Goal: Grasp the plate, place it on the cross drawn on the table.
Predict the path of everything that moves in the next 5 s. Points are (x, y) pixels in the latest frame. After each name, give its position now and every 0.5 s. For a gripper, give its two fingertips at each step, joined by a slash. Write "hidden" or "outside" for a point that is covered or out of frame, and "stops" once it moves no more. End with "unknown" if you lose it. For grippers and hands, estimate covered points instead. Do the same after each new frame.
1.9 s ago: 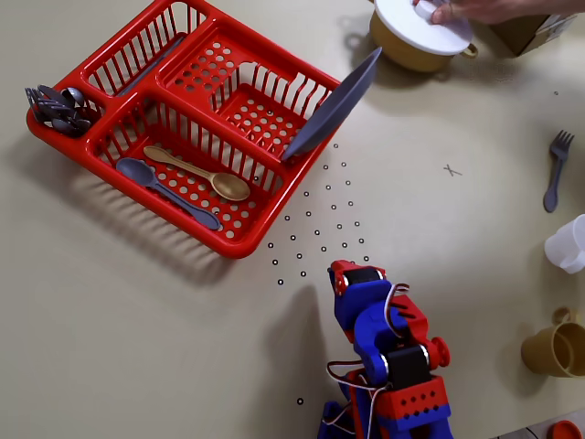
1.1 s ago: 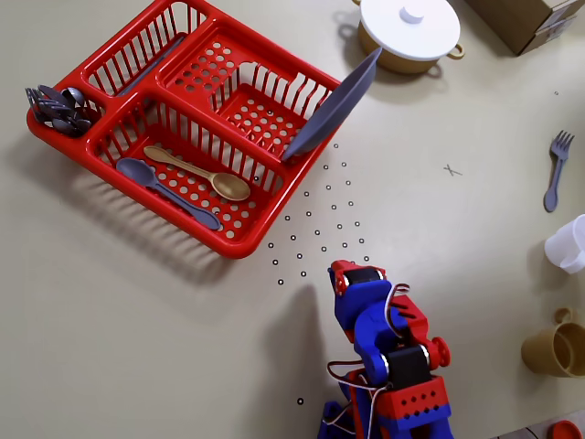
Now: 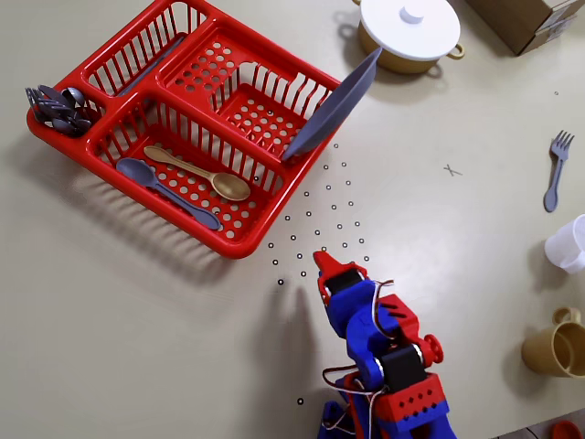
gray-blue plate: (333, 104) (333, 104) (333, 104) (333, 104) (333, 104) (333, 101) (315, 90) (367, 68) (418, 47) (469, 26) (457, 132)
red and blue gripper: (316, 253)/(320, 272) (277, 162)/(297, 198) (261, 130)/(304, 179) (279, 116)/(315, 158) (287, 101)/(319, 137) (315, 112)/(321, 128) (323, 112)/(322, 125) (383, 91)/(380, 104) (443, 69)/(439, 83) (504, 48)/(497, 62) (484, 134)/(482, 146)

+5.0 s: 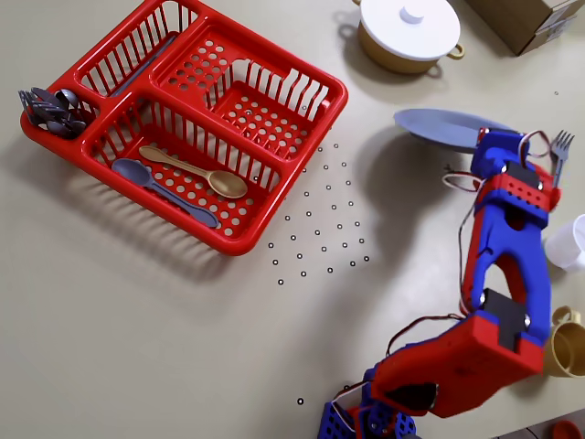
gray-blue plate: (457, 132) (462, 141) (446, 154) stops
red and blue gripper: (484, 134)/(482, 146) (481, 154)/(479, 164) (466, 172)/(464, 185) (440, 171)/(441, 197) (384, 115)/(381, 127) (351, 123)/(347, 129) (340, 236)/(337, 242) (336, 251)/(333, 257) (334, 262)/(330, 269) stops

